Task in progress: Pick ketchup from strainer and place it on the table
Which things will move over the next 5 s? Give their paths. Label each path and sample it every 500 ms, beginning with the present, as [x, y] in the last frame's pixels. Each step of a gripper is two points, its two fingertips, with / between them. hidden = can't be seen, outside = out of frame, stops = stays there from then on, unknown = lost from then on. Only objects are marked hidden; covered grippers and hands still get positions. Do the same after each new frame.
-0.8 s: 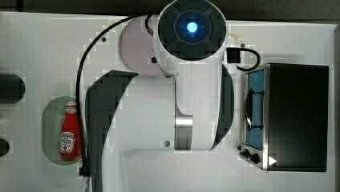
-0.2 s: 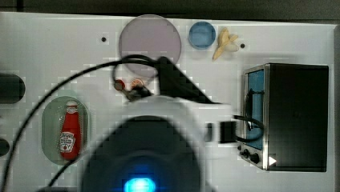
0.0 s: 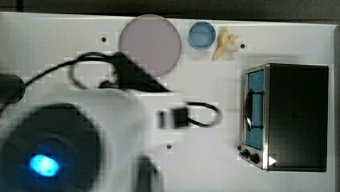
red ketchup bottle: hidden [70, 133] [70, 133] [70, 133] [70, 133] [70, 133] [67, 135] [43, 141] [27, 139] [73, 107] [136, 90]
gripper: [155, 123]/[122, 96] [81, 121]/[49, 110] [50, 133]/[18, 130] [63, 131]/[36, 132] [75, 133]/[52, 133] [78, 132]/[57, 130] [73, 131]/[57, 130] [46, 145]/[28, 141] [32, 137]/[10, 135] [76, 101]/[55, 96] [152, 88]/[133, 83]

